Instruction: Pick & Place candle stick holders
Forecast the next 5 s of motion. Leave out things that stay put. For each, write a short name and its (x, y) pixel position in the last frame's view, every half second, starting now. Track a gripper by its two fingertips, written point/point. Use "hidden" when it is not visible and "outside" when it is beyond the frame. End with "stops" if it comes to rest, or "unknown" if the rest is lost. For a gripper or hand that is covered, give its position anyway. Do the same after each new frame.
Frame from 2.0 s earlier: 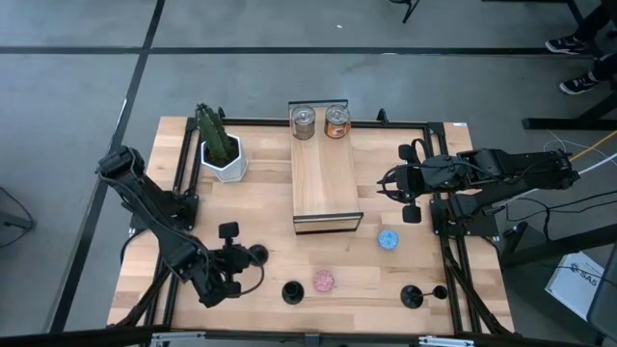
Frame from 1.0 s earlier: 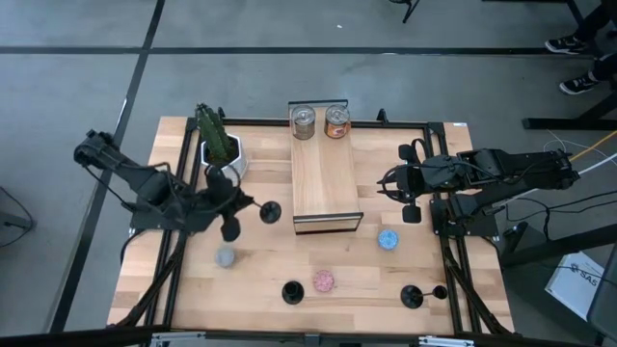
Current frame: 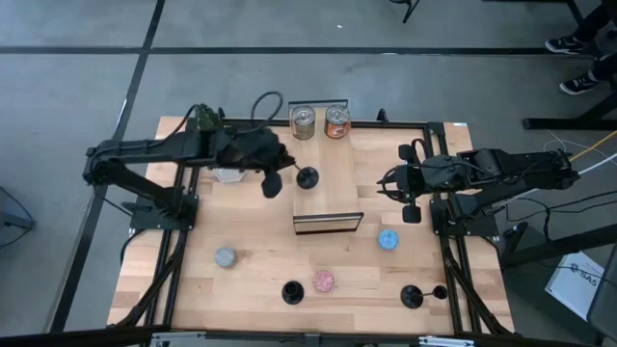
tall black candlestick holder: (297, 168) (311, 156) (306, 146) stops
robot's left gripper: (295, 160)/(295, 161) (312, 150)/(312, 151) (306, 140)/(306, 140) (308, 140)/(308, 140) (308, 140)/(308, 141) (308, 139)/(308, 141) (308, 141)/(310, 146) (309, 141)/(311, 151) (304, 137)/(306, 147) (285, 144)/(287, 154) (279, 148)/(281, 157)

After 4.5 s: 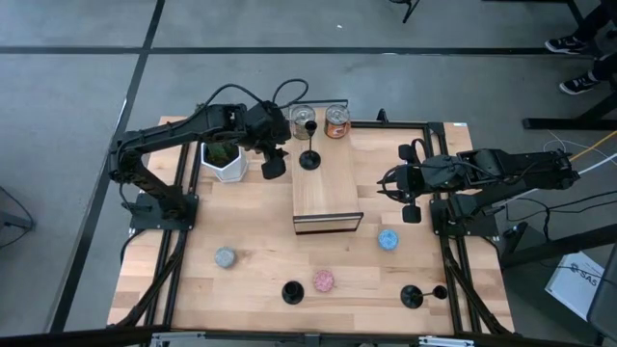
robot's left gripper: (285, 144)/(287, 154) (279, 148)/(281, 157) (273, 166)/(275, 174) (274, 200)/(273, 210) (273, 241)/(269, 251) (277, 275)/(273, 285) (286, 283)/(282, 293) (296, 287)/(292, 298) (296, 289)/(294, 295) (295, 291)/(295, 292) (293, 286)/(293, 286)

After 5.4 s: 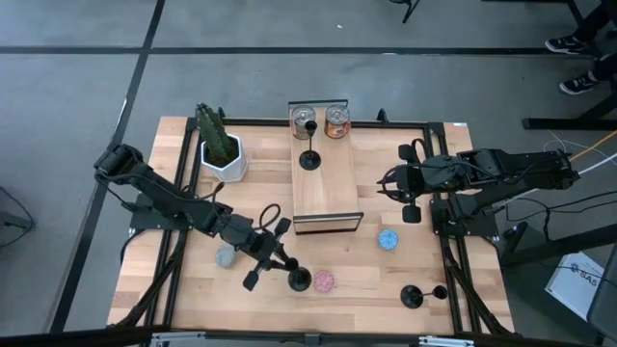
black candlestick holder: (297, 275) (311, 254) (330, 205) (342, 170) (346, 148) (343, 156) (351, 167) (349, 164) (332, 178) (313, 172) (301, 156)
robot's left gripper: (297, 270)/(297, 271) (311, 251)/(311, 252) (328, 198)/(327, 199) (351, 152)/(351, 152) (350, 144)/(350, 145) (348, 153)/(349, 154) (356, 161)/(356, 162) (356, 156)/(356, 157) (340, 170)/(340, 170) (315, 162)/(315, 163) (302, 147)/(302, 148)

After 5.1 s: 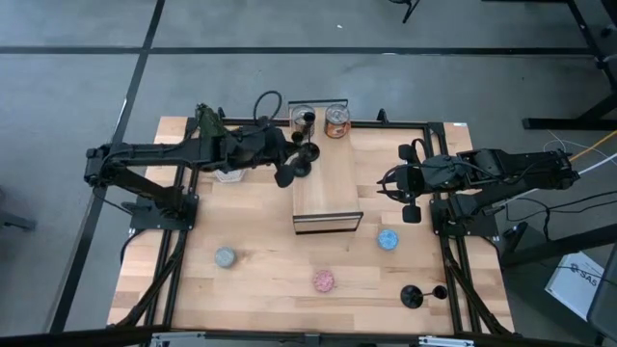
black candlestick holder: (300, 154) (287, 145) (291, 138) (300, 137) (299, 141) (300, 140) (307, 136) (307, 149) (313, 162) (317, 169) (318, 173)
robot's left gripper: (301, 146)/(301, 147) (288, 138)/(288, 138) (292, 129)/(292, 130) (304, 129)/(305, 129) (301, 133)/(301, 133) (306, 133)/(307, 134) (314, 135)/(314, 135) (313, 142)/(313, 142) (319, 154)/(319, 154) (324, 161)/(324, 161) (324, 164)/(324, 165)

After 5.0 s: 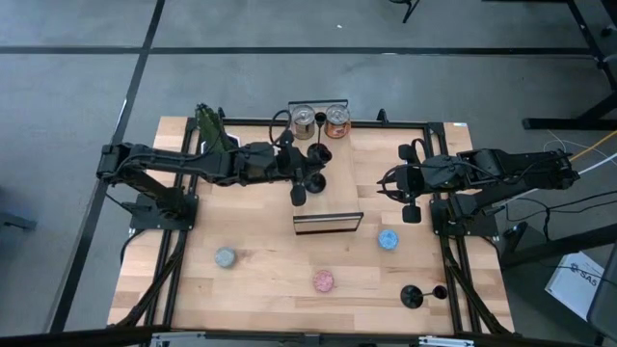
robot's left gripper: (324, 164)/(324, 164) (322, 164)/(323, 168) (318, 159)/(320, 169) (297, 158)/(299, 161) (308, 157)/(308, 157) (306, 154)/(306, 154) (310, 155)/(310, 155) (318, 155)/(318, 155) (317, 155)/(318, 156) (314, 165)/(315, 171) (324, 177)/(324, 186)

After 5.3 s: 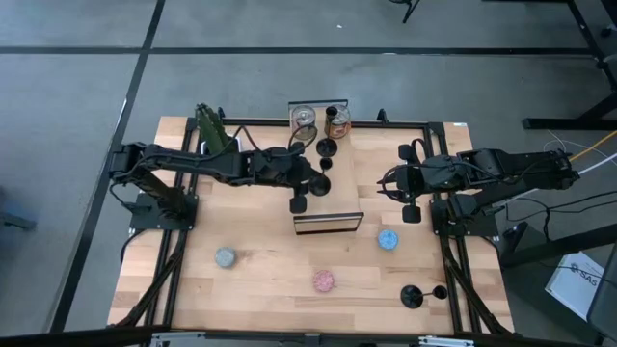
black candlestick holder: (321, 177) (319, 163) (311, 147) (311, 145) (310, 144) (308, 142) stops
robot's left gripper: (324, 176)/(325, 183) (321, 165)/(321, 165) (313, 149)/(313, 149) (309, 143)/(310, 143) (311, 145)/(312, 147) (310, 144)/(313, 150) (297, 138)/(301, 145) (293, 150)/(296, 159) (287, 176)/(287, 185) (274, 185)/(273, 194) (273, 187)/(272, 196)

